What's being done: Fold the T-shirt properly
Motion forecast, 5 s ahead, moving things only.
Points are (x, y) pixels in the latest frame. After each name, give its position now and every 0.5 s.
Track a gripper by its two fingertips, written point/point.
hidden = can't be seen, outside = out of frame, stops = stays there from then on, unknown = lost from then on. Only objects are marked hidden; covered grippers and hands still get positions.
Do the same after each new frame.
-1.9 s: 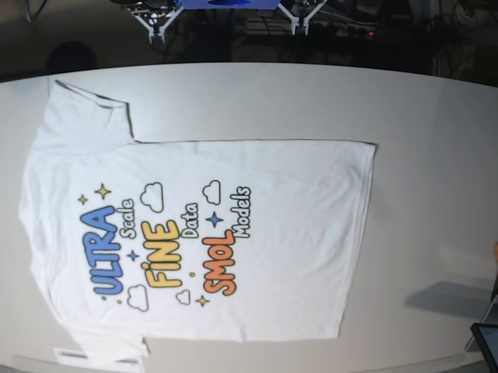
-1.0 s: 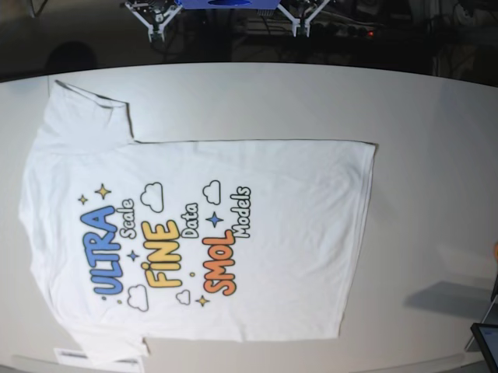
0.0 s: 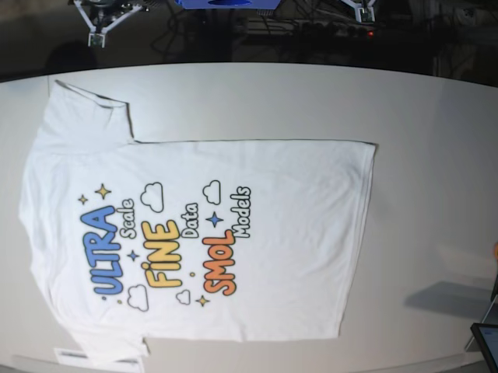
robot's left gripper: (348, 10)/(348, 10) (394, 26)/(393, 26) (414, 61)/(414, 61) (434, 88)/(434, 88) (436, 104)/(436, 104) (429, 109)/(429, 109) (429, 107)/(429, 107) (430, 110)/(430, 110) stops
robot's right gripper: (111, 20)/(111, 20) (74, 25)/(73, 25) (25, 52)/(24, 51) (26, 95)/(26, 95) (8, 64)/(8, 64) (38, 88)/(20, 88) (39, 97)/(16, 91) (60, 97)/(40, 92) (68, 89)/(50, 82) (80, 103)/(61, 98) (69, 105)/(68, 104)

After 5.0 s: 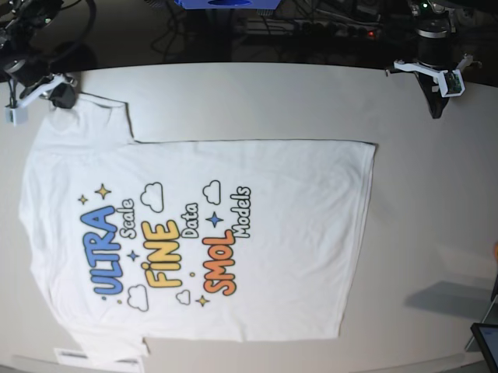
white printed T-shirt: (188, 231) (188, 231) (188, 231) (188, 231) (188, 231) (188, 231) (188, 231) (187, 231) (192, 228) (195, 232) (197, 239)
robot's left gripper: (432, 111)/(431, 111) (424, 121)/(408, 127) (415, 124)/(392, 131) (398, 129)/(372, 140) (388, 149)/(372, 158) (362, 162)/(347, 170) (357, 161)/(350, 164) (355, 159)/(354, 160) (364, 149)/(364, 149) (366, 156)/(366, 157) (368, 173)/(368, 174)
robot's right gripper: (69, 105)/(68, 104) (69, 104)/(68, 103) (70, 104)/(68, 103) (70, 103)/(68, 102) (70, 103)/(69, 103) (70, 103)/(69, 103) (70, 103)/(69, 103) (60, 106)/(59, 106) (67, 117)/(65, 117) (49, 146)/(47, 147) (52, 181)/(50, 181)

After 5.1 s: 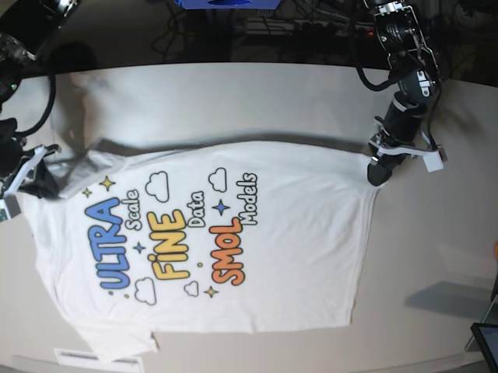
white printed T-shirt: (198, 241) (197, 248) (196, 256) (195, 260) stops
robot's left gripper: (369, 180)/(368, 180) (366, 199)/(365, 199) (374, 218)/(374, 219) (376, 230)/(376, 230) (372, 248)/(372, 249) (369, 252)/(369, 253) (381, 243)/(381, 270) (390, 247)/(379, 277) (405, 236)/(402, 237) (408, 231)/(404, 232) (393, 235)/(389, 235)
robot's right gripper: (52, 192)/(51, 192) (47, 211)/(45, 211) (58, 232)/(57, 233) (76, 239)/(74, 240) (74, 241)/(73, 242) (76, 248)/(72, 249) (84, 251)/(64, 255) (77, 238)/(56, 245) (51, 201)/(49, 202) (121, 183)/(121, 184) (132, 183)/(120, 196)

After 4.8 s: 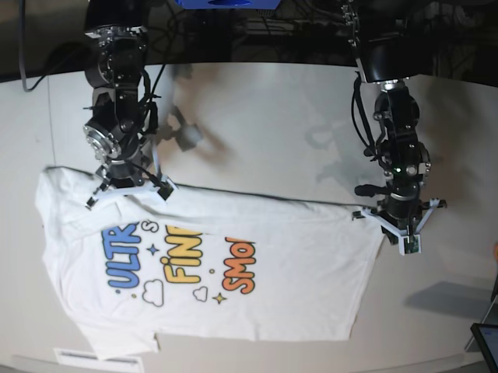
robot's left gripper: (393, 235)/(389, 236) (394, 235)/(390, 235) (394, 235)/(390, 235) (395, 234)/(391, 235) (395, 236)/(391, 236) (395, 235)/(391, 236) (395, 235)/(391, 236) (395, 235)/(391, 236) (391, 236)/(387, 236) (391, 235)/(387, 235) (395, 249)/(391, 250)
robot's right gripper: (126, 190)/(125, 191) (138, 185)/(121, 204) (139, 190)/(129, 202) (128, 196)/(116, 211) (118, 197)/(107, 208) (117, 206)/(113, 210) (115, 210)/(112, 214) (108, 229)/(106, 231) (125, 237)/(123, 240) (129, 243)/(123, 252) (109, 266)/(92, 281)

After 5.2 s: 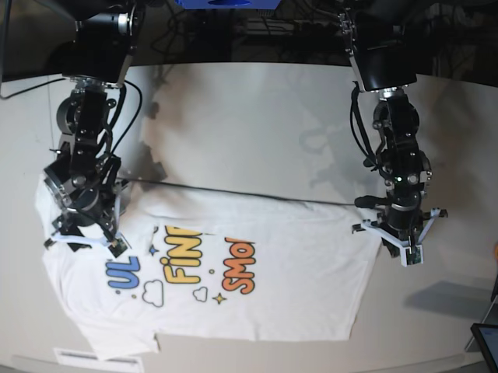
white printed T-shirt: (195, 263) (195, 263) (195, 263) (195, 262) (196, 261) (200, 248) (205, 232) (209, 216) (210, 204) (209, 201) (212, 198)
robot's left gripper: (394, 249)/(390, 249) (393, 254)/(370, 259) (377, 245)/(356, 249) (376, 243)/(354, 244) (373, 227)/(352, 227) (371, 213)/(349, 211) (377, 178)/(355, 177) (398, 148)/(376, 148) (397, 137)/(375, 136) (398, 132)/(375, 130) (416, 122)/(394, 122)
robot's right gripper: (100, 234)/(82, 247) (98, 229)/(77, 236) (94, 217)/(73, 222) (109, 212)/(89, 217) (113, 203)/(94, 207) (109, 193)/(90, 198) (99, 171)/(79, 177) (103, 151)/(83, 157) (103, 135)/(82, 141) stops

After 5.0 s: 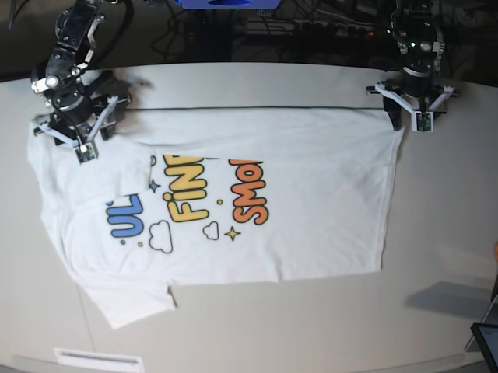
white printed T-shirt: (212, 198) (212, 198) (212, 198) (213, 195) (214, 190) (205, 183) (201, 180) stops
robot's left gripper: (416, 122)/(394, 122) (416, 152)/(393, 151) (381, 155)/(357, 153) (380, 134)/(357, 132) (395, 118)/(373, 117) (398, 120)/(375, 119) (399, 130)/(376, 129) (395, 145)/(371, 145) (400, 133)/(377, 133) (428, 221)/(404, 219) (434, 221)/(412, 219)
robot's right gripper: (103, 135)/(82, 141) (103, 134)/(82, 140) (103, 134)/(82, 140) (103, 130)/(83, 136) (103, 125)/(82, 131) (98, 119)/(77, 126) (87, 128)/(66, 135) (71, 167)/(50, 174) (62, 216)/(39, 222) (56, 260)/(28, 265) (53, 281)/(31, 274)

